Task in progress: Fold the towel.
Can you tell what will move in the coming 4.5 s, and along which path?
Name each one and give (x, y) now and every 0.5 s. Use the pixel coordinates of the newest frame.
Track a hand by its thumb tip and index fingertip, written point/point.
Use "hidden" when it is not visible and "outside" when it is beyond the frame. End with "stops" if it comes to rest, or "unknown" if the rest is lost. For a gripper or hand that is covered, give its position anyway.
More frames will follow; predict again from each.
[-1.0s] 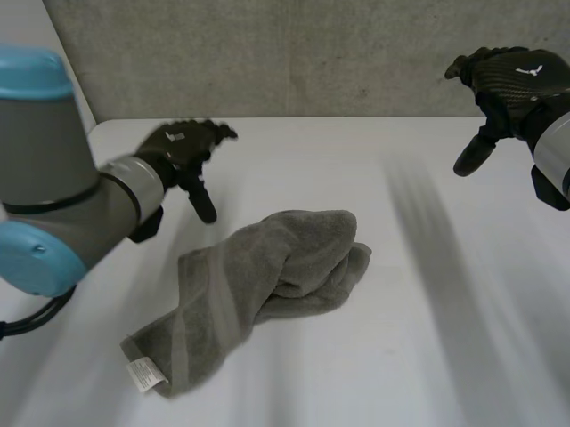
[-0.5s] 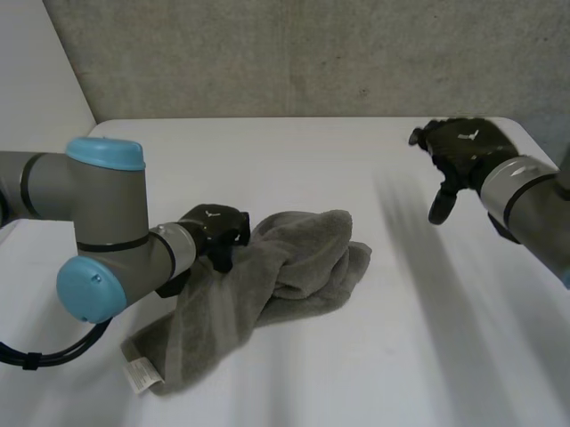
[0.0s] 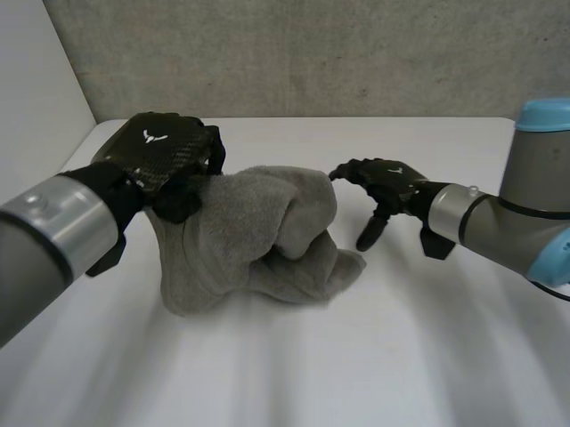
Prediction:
gray towel: (244, 236) (237, 219) (296, 142) (299, 269) (300, 271) (300, 273) (303, 274) stops
left black-gloved robot hand: (194, 205)/(212, 178) (176, 160)/(189, 135) (178, 173)/(190, 148) (187, 264)/(201, 230) (177, 281)/(197, 238) (167, 297)/(192, 246) (159, 304)/(186, 248) (155, 300)/(182, 245) (152, 299)/(179, 241) (146, 297)/(175, 234)
right black-gloved robot hand: (362, 246)/(331, 176) (311, 220)/(291, 189) (387, 181)/(370, 149) (408, 330)/(366, 263) (407, 311)/(373, 254) (406, 292)/(380, 245) (412, 274)/(391, 234) (427, 255)/(406, 223) (447, 259)/(424, 230) (464, 282)/(442, 247)

